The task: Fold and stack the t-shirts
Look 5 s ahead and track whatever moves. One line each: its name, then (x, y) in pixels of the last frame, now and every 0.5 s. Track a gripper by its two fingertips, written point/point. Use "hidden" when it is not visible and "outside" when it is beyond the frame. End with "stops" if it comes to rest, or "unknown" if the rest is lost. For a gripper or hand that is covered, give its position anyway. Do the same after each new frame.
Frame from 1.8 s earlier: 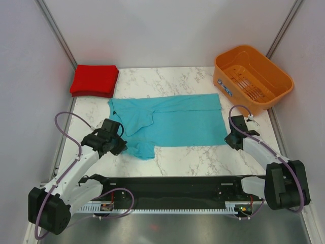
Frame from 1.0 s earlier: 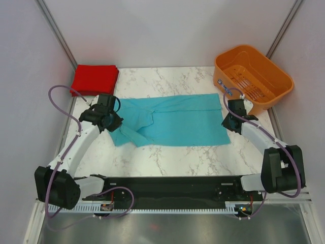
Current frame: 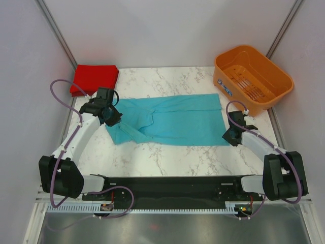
teal t-shirt: (168, 120) (168, 120) (168, 120) (168, 120) (168, 120) (166, 117) (165, 114) stops
robot's left gripper: (119, 121)/(119, 121) (119, 121)/(119, 121) (119, 120)/(119, 120) (119, 120)/(119, 120) (118, 120)/(118, 120) (117, 117)/(117, 117) (113, 107)/(113, 107) (119, 105)/(119, 105) (118, 103)/(118, 103) stops
robot's right gripper: (225, 139)/(229, 142) (226, 142)/(230, 145) (227, 142)/(230, 144) (227, 143)/(230, 146) (229, 143)/(229, 143) (227, 132)/(227, 132) (224, 118)/(224, 118) (222, 111)/(222, 111) (224, 109)/(224, 109) (223, 108)/(223, 108) (221, 106)/(224, 107)

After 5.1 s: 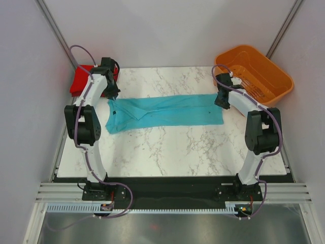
teal t-shirt: (164, 112) (164, 112) (164, 112) (165, 113) (167, 115) (167, 116) (166, 119) stops
robot's left gripper: (114, 99)/(114, 99) (114, 111)/(115, 111) (118, 130)/(122, 128) (114, 134)/(116, 133) (106, 133)/(109, 132) (113, 131)/(116, 129) (106, 139)/(109, 138) (108, 125)/(112, 123) (111, 123)/(116, 120) (105, 119)/(108, 115) (106, 131)/(108, 127)
robot's right gripper: (220, 106)/(223, 107) (214, 113)/(217, 114) (215, 120)/(218, 121) (217, 122)/(221, 123) (219, 125)/(223, 125) (217, 124)/(221, 125) (220, 129)/(224, 130) (222, 115)/(222, 115) (221, 115)/(222, 115) (163, 107)/(168, 104) (132, 124)/(135, 119)

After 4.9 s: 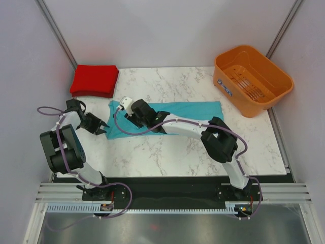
robot's left gripper: (106, 131)/(108, 127) (106, 132)/(108, 128) (105, 132)/(107, 128) (105, 133)/(107, 130) (105, 133)/(107, 130) (104, 134)/(106, 130) (100, 131)/(103, 127) (116, 129)/(119, 126) (113, 133)/(116, 130) (111, 128)/(114, 125) (134, 117)/(134, 117)
robot's right gripper: (135, 120)/(138, 115) (132, 130)/(135, 124) (136, 128)/(137, 125) (136, 125)/(136, 125) (140, 111)/(140, 111) (148, 108)/(148, 108) (151, 108)/(153, 107) (168, 105)/(169, 104) (190, 122)/(192, 122) (198, 130)/(200, 130) (203, 129)/(206, 130)

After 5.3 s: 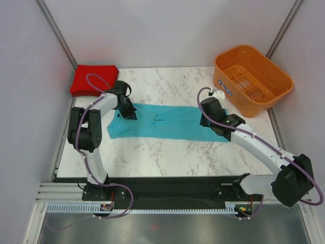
teal t-shirt: (168, 121) (169, 119) (171, 115) (174, 112) (176, 108) (176, 108) (175, 113) (171, 123) (168, 126) (168, 126) (168, 122)
robot's left gripper: (137, 119)/(137, 119) (142, 108)/(142, 108) (153, 88)/(153, 88) (155, 80)/(155, 80) (190, 104)/(190, 104) (196, 130)/(196, 130) (192, 134)/(192, 134) (169, 152)/(169, 152) (150, 130)/(151, 130) (144, 102)/(145, 101) (149, 90)/(150, 90)
robot's right gripper: (202, 119)/(205, 119) (206, 111)/(209, 112) (205, 105)/(208, 105) (204, 104)/(208, 105) (210, 105)/(213, 106) (215, 109)/(218, 109) (215, 110)/(218, 110) (203, 110)/(206, 110) (174, 98)/(179, 98) (166, 91)/(171, 91) (175, 92)/(179, 91)

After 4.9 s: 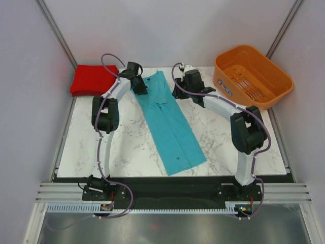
robot's left gripper: (147, 94)/(148, 93) (152, 92)/(154, 91) (144, 109)/(150, 106) (147, 107)/(153, 105) (148, 92)/(153, 90) (152, 85)/(158, 82) (145, 79)/(152, 76) (146, 145)/(154, 143) (145, 165)/(153, 163) (149, 167)/(158, 165) (152, 167)/(161, 166)
robot's right gripper: (173, 94)/(178, 93) (182, 96)/(187, 96) (193, 142)/(199, 142) (196, 151)/(202, 152) (195, 153)/(200, 154) (193, 154)/(198, 155) (196, 154)/(202, 155) (194, 155)/(199, 156) (194, 157)/(197, 158) (196, 159)/(196, 159) (195, 159)/(195, 159)

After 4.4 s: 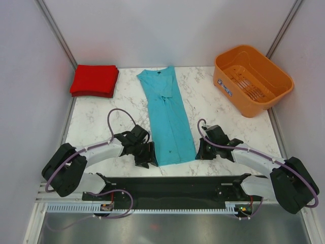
robot's left gripper: (149, 167)/(157, 165) (152, 167)/(160, 166) (153, 168)/(161, 166) (152, 166)/(160, 165) (147, 160)/(159, 158) (148, 158)/(153, 157) (151, 165)/(155, 164) (153, 165)/(153, 165) (149, 166)/(149, 166) (148, 168)/(148, 168) (149, 148)/(149, 148)
robot's right gripper: (196, 158)/(196, 158) (195, 159)/(195, 159) (195, 161)/(195, 161) (192, 164)/(192, 164) (192, 164)/(192, 164) (192, 164)/(192, 164) (192, 164)/(192, 164) (192, 164)/(192, 164) (189, 168)/(189, 168) (188, 169)/(188, 169) (187, 148)/(187, 148)

